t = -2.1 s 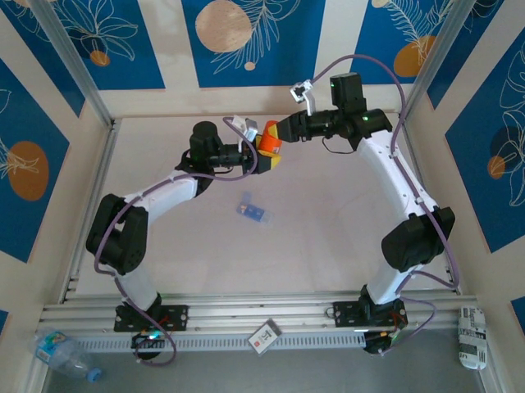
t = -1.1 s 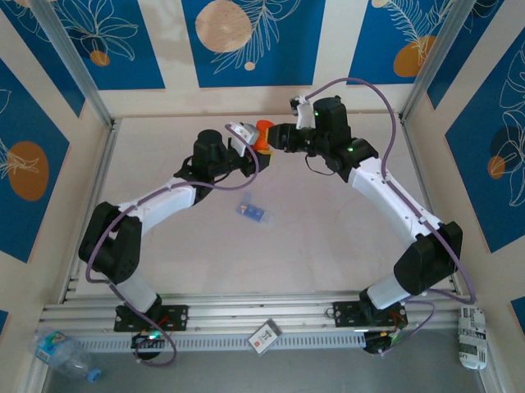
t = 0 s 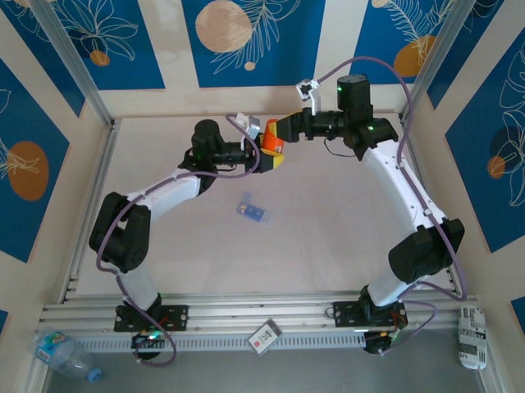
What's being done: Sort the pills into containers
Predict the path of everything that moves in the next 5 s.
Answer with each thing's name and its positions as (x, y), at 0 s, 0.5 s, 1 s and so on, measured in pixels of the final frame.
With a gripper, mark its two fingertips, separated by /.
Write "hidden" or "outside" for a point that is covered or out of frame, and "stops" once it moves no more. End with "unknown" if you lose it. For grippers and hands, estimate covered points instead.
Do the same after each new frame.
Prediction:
orange pill bottle: (272, 139) (269, 141) (265, 142) (268, 142) (272, 142) (271, 145) (268, 144) (267, 148) (284, 156) (306, 162) (315, 171)
robot's left gripper: (281, 146)/(283, 156) (281, 147)/(283, 157) (273, 149)/(279, 159) (274, 143)/(279, 154) (280, 147)/(283, 159) (281, 152)/(283, 163) (279, 152)/(281, 162) (278, 155)/(280, 165) (271, 160)/(278, 179) (251, 158)/(264, 175) (236, 152)/(255, 169)
robot's right gripper: (270, 127)/(282, 121) (269, 129)/(276, 126) (264, 134)/(273, 132) (284, 125)/(299, 123) (277, 125)/(292, 118) (269, 138)/(279, 132) (266, 138)/(275, 133) (265, 139)/(276, 135) (285, 143)/(295, 142) (306, 154)/(318, 154) (312, 161)/(325, 161)

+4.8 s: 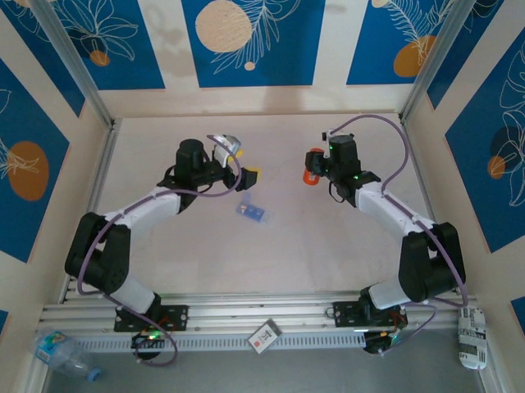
orange pill bottle: (313, 166) (317, 179) (316, 183) (315, 187) stops
robot's left gripper: (242, 153)/(259, 170) (230, 151)/(250, 166) (226, 151)/(248, 167) (224, 149)/(246, 164) (218, 149)/(242, 160) (228, 152)/(235, 155) (237, 160)/(237, 160) (244, 169)/(244, 170) (254, 182)/(254, 182) (252, 188)/(252, 188) (251, 191)/(251, 192)
robot's right gripper: (311, 156)/(323, 156) (313, 168)/(325, 168) (309, 173)/(325, 174) (308, 172)/(329, 174) (286, 156)/(307, 155) (262, 197)/(281, 194) (258, 211)/(277, 208) stops

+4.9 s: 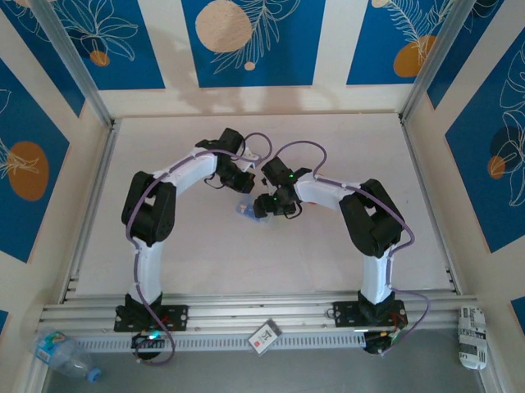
robot's left gripper: (251, 191)/(251, 191) (247, 198)/(247, 198) (242, 207)/(243, 207) (242, 208)/(242, 208) (242, 209)/(242, 209) (243, 208)/(243, 209) (231, 165)/(253, 174) (201, 137)/(229, 148) (158, 156)/(190, 163) (157, 190)/(186, 194) (163, 188)/(191, 194)
robot's right gripper: (260, 214)/(277, 212) (260, 214)/(277, 212) (259, 213)/(276, 211) (259, 213)/(276, 211) (259, 213)/(276, 212) (259, 213)/(276, 212) (262, 179)/(282, 179) (320, 126)/(347, 135) (356, 154)/(382, 168) (353, 174)/(380, 183) (335, 187)/(362, 189)

